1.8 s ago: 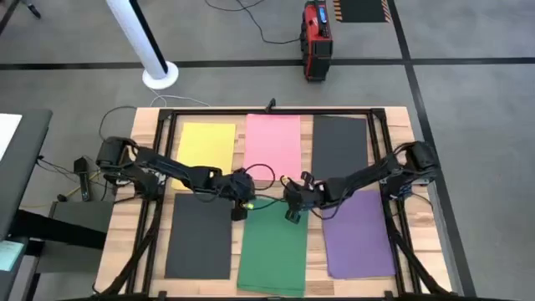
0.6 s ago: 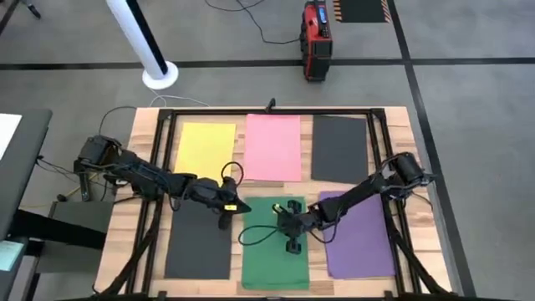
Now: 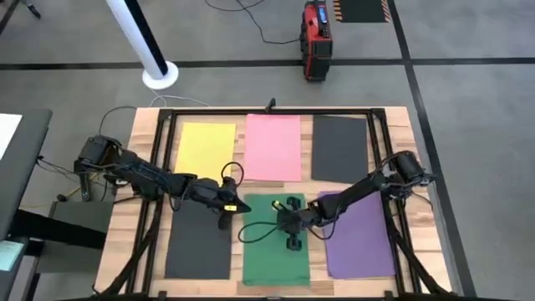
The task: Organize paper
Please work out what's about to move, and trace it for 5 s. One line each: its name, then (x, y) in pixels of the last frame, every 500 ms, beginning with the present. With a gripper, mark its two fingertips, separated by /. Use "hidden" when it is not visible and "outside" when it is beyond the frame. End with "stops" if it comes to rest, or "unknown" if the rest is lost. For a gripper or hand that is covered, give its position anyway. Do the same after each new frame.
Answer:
left gripper: (252, 209)/(250, 211) (248, 195)/(246, 198) (233, 183)/(232, 186) (234, 181)/(232, 184) (235, 178)/(233, 181) (236, 176)/(234, 178) (245, 178)/(243, 180) (251, 178)/(250, 180) (248, 173)/(247, 175) stops
right gripper: (278, 224)/(279, 220) (289, 213)/(290, 208) (294, 201)/(295, 196) (293, 199)/(294, 194) (292, 196)/(293, 191) (291, 193)/(292, 188) (305, 188)/(306, 182) (315, 185)/(316, 177) (313, 187)/(314, 177) (313, 185)/(315, 176) (310, 182)/(312, 176)

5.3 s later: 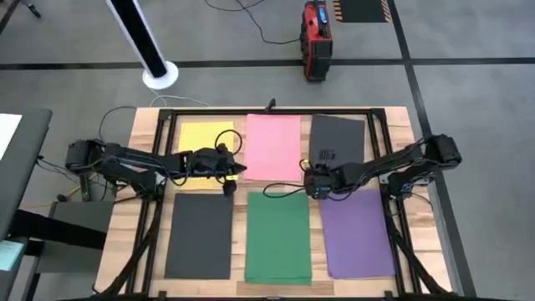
black paper sheet: (336, 150) (334, 150) (333, 150) (332, 150) (330, 151) (326, 153) (309, 164) (293, 175) (263, 207) (234, 216) (210, 220)
left gripper: (247, 167)/(246, 170) (276, 158)/(275, 163) (299, 153)/(298, 161) (308, 153)/(307, 160) (310, 153)/(310, 159) (310, 155)/(309, 159) (293, 164)/(293, 167) (277, 173)/(276, 175) (248, 203)/(247, 205) (220, 227)/(219, 229) (193, 236)/(192, 239)
right gripper: (310, 180)/(312, 176) (312, 173)/(314, 170) (313, 171)/(315, 167) (313, 171)/(315, 167) (312, 172)/(314, 166) (312, 171)/(315, 164) (319, 164)/(321, 157) (325, 157)/(327, 151) stops

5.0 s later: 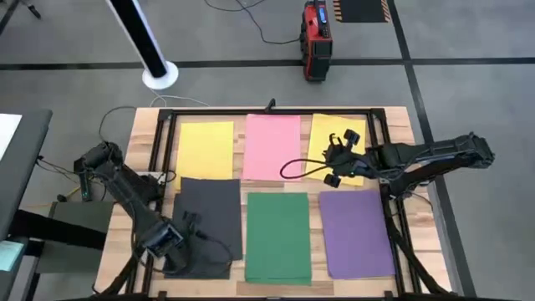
black paper sheet: (210, 220) (199, 225) (195, 228) (197, 228) (199, 227) (201, 230) (198, 236) stops
left gripper: (192, 237)/(191, 239) (187, 243)/(186, 245) (186, 245)/(185, 248) (187, 247)/(186, 250) (188, 249)/(188, 251) (191, 253)/(190, 255) (187, 258)/(189, 264) (180, 260)/(186, 268) (191, 256)/(192, 263) (201, 252)/(199, 257) (206, 249)/(203, 253)

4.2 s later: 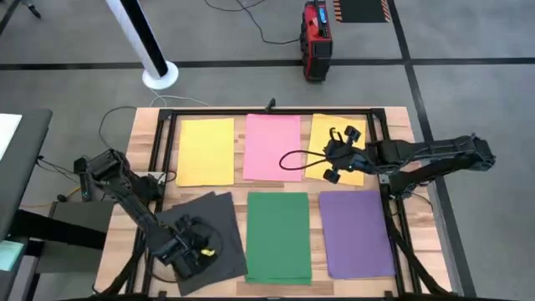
black paper stack: (206, 242) (206, 242) (206, 242) (206, 242) (198, 242) (196, 242) stops
left gripper: (199, 253)/(196, 259) (203, 251)/(200, 256) (207, 248)/(204, 252) (211, 245)/(208, 248) (210, 246)/(207, 250) (220, 245)/(217, 248) (238, 242)/(235, 244) (236, 237)/(233, 240) (233, 235)/(230, 237) (233, 242)/(229, 244) (227, 253)/(224, 255)

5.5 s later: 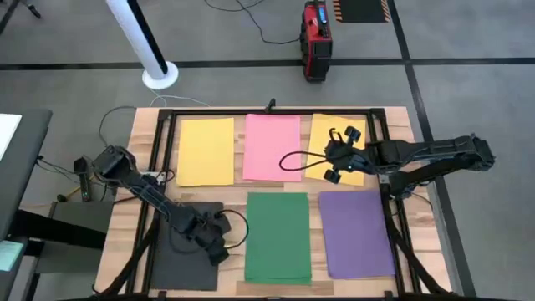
left gripper: (217, 263)/(214, 265) (222, 258)/(219, 260) (239, 240)/(236, 243) (259, 205)/(257, 208) (258, 197)/(257, 199) (260, 195)/(259, 197) (265, 188)/(264, 190) (271, 177)/(270, 178) (270, 173)/(269, 176) (273, 171)/(273, 174) (282, 169)/(281, 174)
right gripper: (324, 153)/(326, 146) (324, 157)/(325, 150) (320, 171)/(322, 164) (314, 183)/(316, 174) (305, 186)/(308, 178) (304, 185)/(306, 178) stops

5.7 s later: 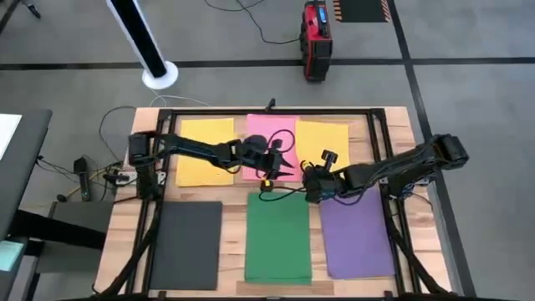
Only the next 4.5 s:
left gripper: (293, 166)/(293, 175) (298, 165)/(297, 173) (301, 165)/(299, 172) (299, 166)/(298, 172) (297, 168)/(296, 172) (295, 169)/(294, 172) (288, 172)/(286, 175) (282, 174)/(281, 176) stops
right gripper: (304, 178)/(306, 175) (304, 179)/(305, 175) (304, 179)/(305, 176) (304, 182)/(306, 177) (304, 184)/(306, 179) (304, 188)/(306, 182) (301, 201)/(303, 196) (298, 194)/(301, 189) (298, 189)/(301, 184) (298, 187)/(301, 182)

